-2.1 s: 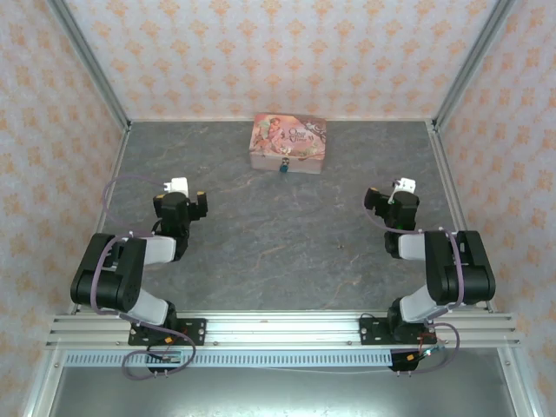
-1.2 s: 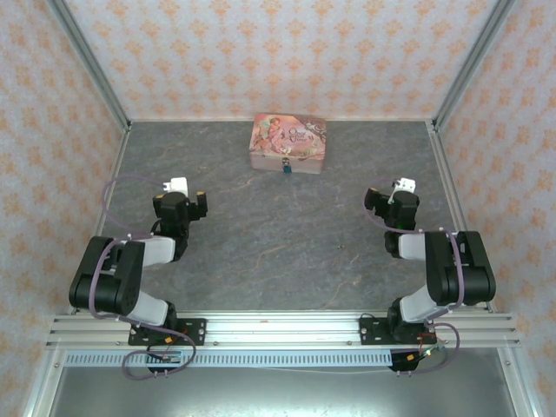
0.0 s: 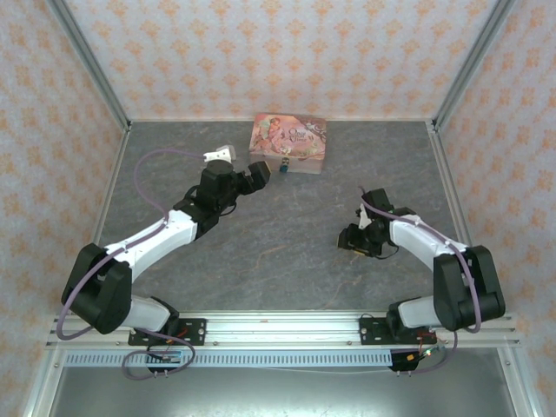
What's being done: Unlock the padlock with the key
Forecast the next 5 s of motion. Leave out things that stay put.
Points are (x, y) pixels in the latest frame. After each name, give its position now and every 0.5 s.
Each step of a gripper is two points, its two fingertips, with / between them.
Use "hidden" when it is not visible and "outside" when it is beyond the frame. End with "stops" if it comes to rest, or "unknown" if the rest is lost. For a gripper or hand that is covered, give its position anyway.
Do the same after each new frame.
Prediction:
small metal key: (340, 247) hidden hidden hidden hidden (334, 239) (326, 206) (312, 150) (310, 140) stops
robot's left gripper: (237, 174)/(263, 166) (237, 174)/(263, 165) (235, 175)/(262, 166) (234, 176)/(261, 168) (233, 176)/(260, 167) (238, 178)/(262, 166) (257, 170)/(271, 155) (280, 149)/(289, 141) (301, 145)/(308, 139) (304, 144)/(308, 140) (305, 142)/(305, 142)
robot's right gripper: (342, 246)/(355, 250) (339, 246)/(348, 248) (337, 246)/(345, 247) (341, 246)/(344, 247) (337, 241)/(338, 242) (336, 233)/(336, 233) (329, 201)/(329, 201) (314, 147)/(314, 147) stops

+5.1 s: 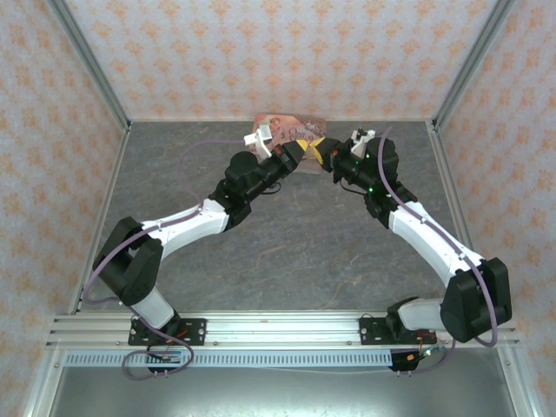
pink illustrated box: (288, 143) (288, 143) (288, 143) (288, 143) (288, 143) (288, 143) (288, 143) (288, 143) (288, 143) (292, 151) (300, 162)
small blue padlock: hidden hidden hidden hidden hidden hidden (285, 168) (286, 168) (285, 168) (282, 174) (280, 184)
small metal key: (309, 144) (307, 151) (305, 158) (300, 178) (300, 179) (303, 180) (307, 181) (326, 174) (341, 171) hidden hidden
robot's left gripper: (305, 143)/(305, 143) (303, 142)/(303, 142) (299, 156)/(299, 156) (297, 173)/(297, 173) (299, 174)/(299, 174) (299, 175)/(299, 175) (267, 147)/(283, 155) (268, 150)/(286, 152) (311, 140)/(327, 142) (310, 151)/(325, 154) (309, 177)/(323, 182)
robot's right gripper: (313, 144)/(313, 144) (331, 154)/(335, 161) (318, 177)/(323, 171) (302, 184)/(304, 178) (299, 185)/(300, 181) (300, 184)/(300, 184) (304, 185)/(304, 185) (333, 180)/(333, 180) (346, 180)/(346, 180) (349, 180)/(349, 180) (362, 183)/(362, 183)

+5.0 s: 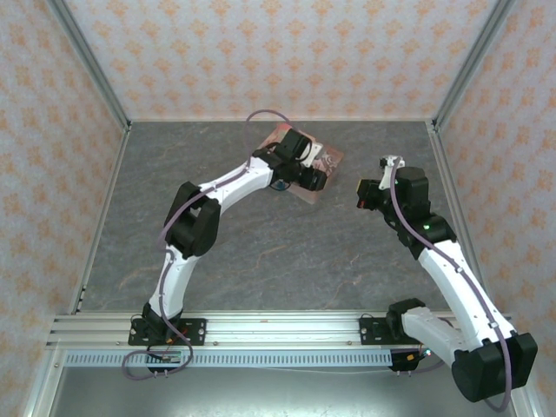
pink illustrated box: (300, 162) (311, 179) (317, 180) stops
small blue padlock: (280, 184) hidden hidden (299, 201) (299, 201) (299, 200) hidden hidden hidden hidden hidden
robot's left gripper: (309, 177)/(323, 182) (317, 203)/(330, 208) (329, 194)/(343, 200) (282, 170)/(300, 174) (274, 196)/(291, 198) (280, 202)/(295, 204) (288, 203)/(302, 207) (297, 200)/(306, 203) (300, 201)/(305, 203) (301, 203)/(306, 204) (301, 206)/(306, 205)
robot's right gripper: (362, 183)/(362, 183) (366, 186)/(366, 186) (365, 186)/(365, 186) (344, 186)/(344, 186) (328, 183)/(328, 183) (327, 183)/(327, 183) (327, 183)/(327, 183) (327, 183)/(327, 183) (327, 183)/(327, 183) (328, 179)/(328, 179) (333, 187)/(333, 187)

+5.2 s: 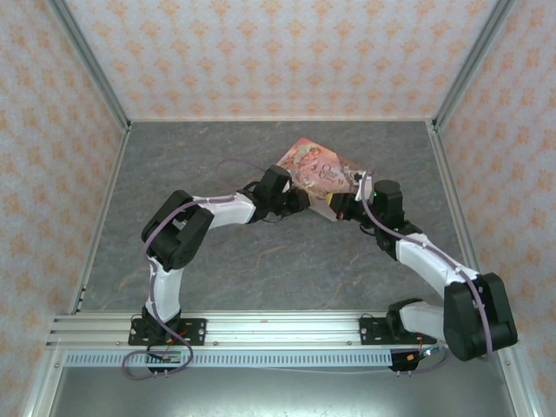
small metal key: (326, 193) (323, 203) (322, 205) (320, 202) (319, 200) (317, 200) stops
robot's left gripper: (304, 204)/(309, 202) (311, 194)/(315, 191) stops
robot's right gripper: (329, 196)/(329, 196) (326, 211)/(326, 211) (327, 206)/(327, 206) (325, 204)/(325, 204) (324, 204)/(324, 204) (321, 204)/(321, 204) (322, 203)/(322, 203) (322, 203)/(322, 203) (322, 202)/(322, 202) (320, 203)/(320, 203) (318, 199)/(318, 199)

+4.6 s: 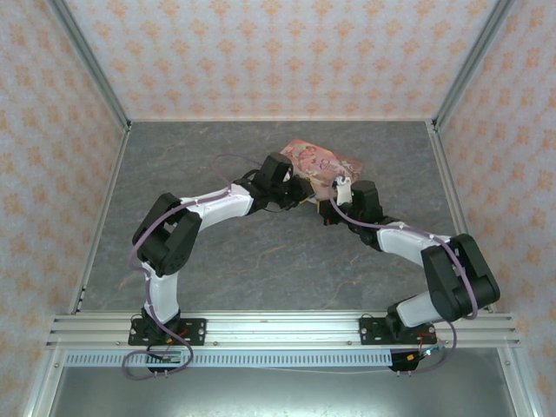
robot's left gripper: (310, 196)/(313, 193) (309, 192)/(312, 190) (309, 191)/(312, 189) (310, 190)/(313, 187) (308, 195)/(312, 193) (310, 204)/(314, 201) (300, 209)/(310, 201) (297, 201)/(302, 192) (300, 203)/(304, 196) (305, 203)/(309, 196) (308, 201)/(309, 198)

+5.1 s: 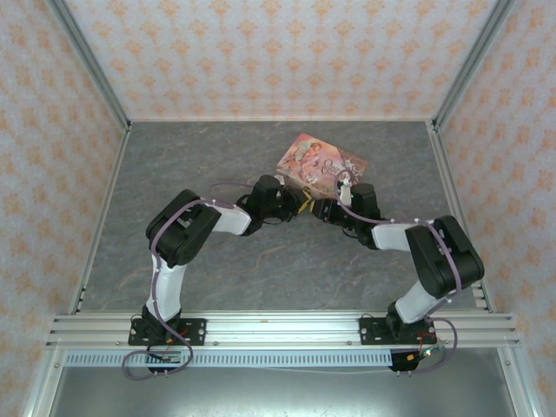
robot's left gripper: (307, 200)/(309, 199) (304, 202)/(305, 201) (304, 202)/(304, 201) (304, 202)/(305, 202) (304, 202)/(305, 202) (305, 202)/(305, 202) (304, 203)/(304, 202) (303, 200)/(303, 199) (299, 199)/(299, 199) (297, 198)/(297, 198) (303, 200)/(303, 200)
robot's right gripper: (312, 206)/(317, 207) (326, 196)/(336, 194) (324, 206)/(334, 198) (316, 218)/(324, 208) (312, 218)/(319, 209) (309, 209)/(312, 205) (310, 206)/(310, 206) (309, 203)/(309, 203) (306, 202)/(306, 202) (304, 201)/(304, 201) (309, 207)/(315, 204)

